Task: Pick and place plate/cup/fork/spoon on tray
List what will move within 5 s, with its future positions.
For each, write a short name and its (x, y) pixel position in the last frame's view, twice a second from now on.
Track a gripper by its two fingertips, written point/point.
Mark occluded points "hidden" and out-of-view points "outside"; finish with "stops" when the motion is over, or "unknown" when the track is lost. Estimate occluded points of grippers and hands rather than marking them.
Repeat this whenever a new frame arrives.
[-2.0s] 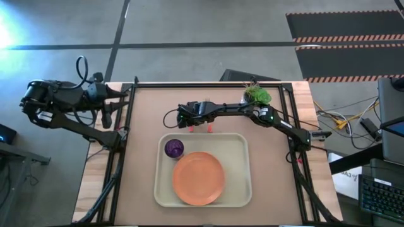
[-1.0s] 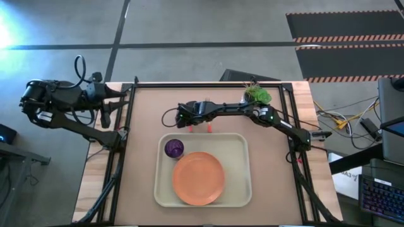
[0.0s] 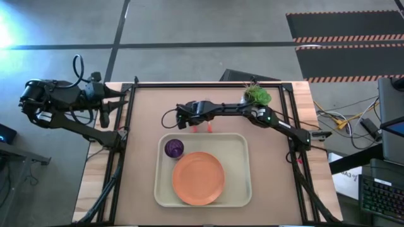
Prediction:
spoon with orange handle: (192, 115) (193, 116) (193, 116) (193, 116) (194, 116) (194, 109) (200, 119) (216, 155) (231, 182) (234, 185) (231, 177)
robot's right gripper: (193, 120)/(193, 120) (193, 115)/(193, 115) (189, 117)/(192, 116) (190, 116)/(194, 114) (191, 120)/(194, 118) (193, 118)/(194, 118) (205, 110)/(205, 110) (216, 156)/(217, 156) (230, 180)/(230, 180) (231, 184)/(232, 184) (232, 180)/(232, 180)

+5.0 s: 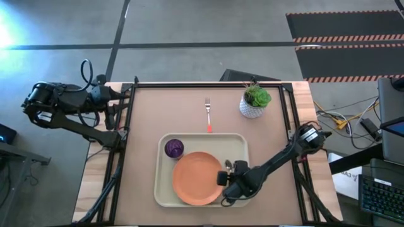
robot's right gripper: (232, 180)/(232, 180) (231, 177)/(231, 177) (227, 173)/(227, 173) (211, 134)/(216, 133) (205, 121)/(210, 119) (200, 123)/(204, 121) (206, 111)/(211, 109) (204, 117)/(209, 116) stops

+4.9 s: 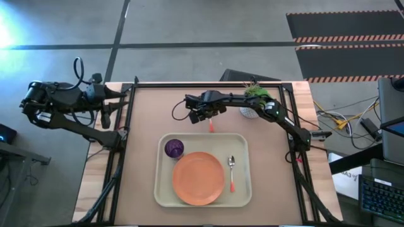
fork with orange handle: (210, 115) (210, 115) (212, 112) (225, 125) (236, 155) (241, 169) (239, 170) stops
robot's right gripper: (204, 115)/(209, 113) (207, 117)/(211, 116) (212, 113)/(212, 113) (225, 128)/(225, 128) (239, 167)/(239, 167) (240, 172)/(240, 172) (239, 175)/(239, 175) (237, 176)/(238, 176) (237, 175)/(238, 175) (223, 130)/(223, 130) (209, 127)/(209, 127)

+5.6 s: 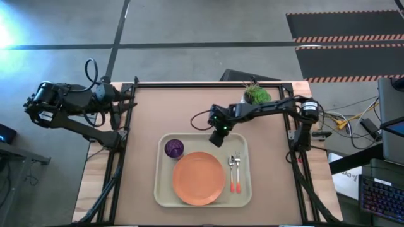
spoon with orange handle: (232, 173) (232, 168) (233, 162) (233, 158) (230, 158) (230, 160) stops
fork with orange handle: (238, 172) (238, 166) (239, 160) (239, 156) (235, 156) (235, 157) stops
beige tray: (203, 170) (204, 165) (205, 160) stops
orange plate: (198, 178) (200, 173) (201, 168) (201, 164) stops
purple cup: (174, 149) (175, 144) (176, 140) (176, 136) (172, 138) (172, 138) (172, 138) (172, 138) (172, 138) (173, 138) (177, 135)
robot's left gripper: (138, 98)/(140, 104) (138, 98)/(140, 103) (138, 98)/(140, 103) (138, 98)/(140, 103) (138, 98)/(139, 104) (136, 102)/(138, 106) (139, 118)/(143, 121) (144, 132)/(144, 132) (152, 142)/(152, 142) (158, 144)/(158, 144) (163, 135)/(163, 135)
robot's right gripper: (213, 138)/(213, 138) (209, 138)/(209, 138) (209, 127)/(209, 127) (209, 123)/(209, 123) (202, 128)/(202, 128) (202, 121)/(202, 120) (202, 113)/(202, 113) (215, 101)/(215, 101) (214, 103)/(214, 103) (214, 105)/(214, 104) (214, 111)/(214, 111)

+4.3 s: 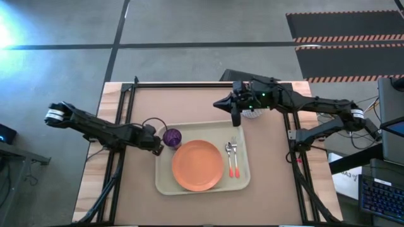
purple cup: (172, 138) (174, 137) (180, 134) stops
robot's left gripper: (155, 144)/(155, 144) (159, 142)/(159, 142) (162, 136)/(162, 136) (167, 121)/(167, 121) (153, 114)/(153, 114) (153, 130)/(153, 130) (136, 147)/(136, 147) (130, 148)/(130, 148) (140, 155)/(140, 155) (152, 145)/(152, 145) (157, 136)/(157, 136)
robot's right gripper: (214, 104)/(214, 104) (214, 109)/(214, 109) (217, 113)/(217, 113) (223, 106)/(223, 106) (248, 120)/(248, 119) (254, 145)/(254, 145) (271, 149)/(271, 149) (279, 149)/(279, 149) (274, 151)/(274, 151) (265, 146)/(265, 146) (260, 142)/(260, 142)

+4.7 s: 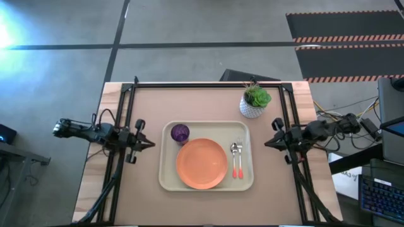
robot's left gripper: (154, 145)/(154, 145) (157, 137)/(157, 137) (157, 139)/(157, 139) (156, 133)/(156, 133) (157, 136)/(157, 136) stops
robot's right gripper: (263, 146)/(263, 146) (261, 148)/(261, 148) (261, 150)/(260, 150) (260, 138)/(260, 138) stops

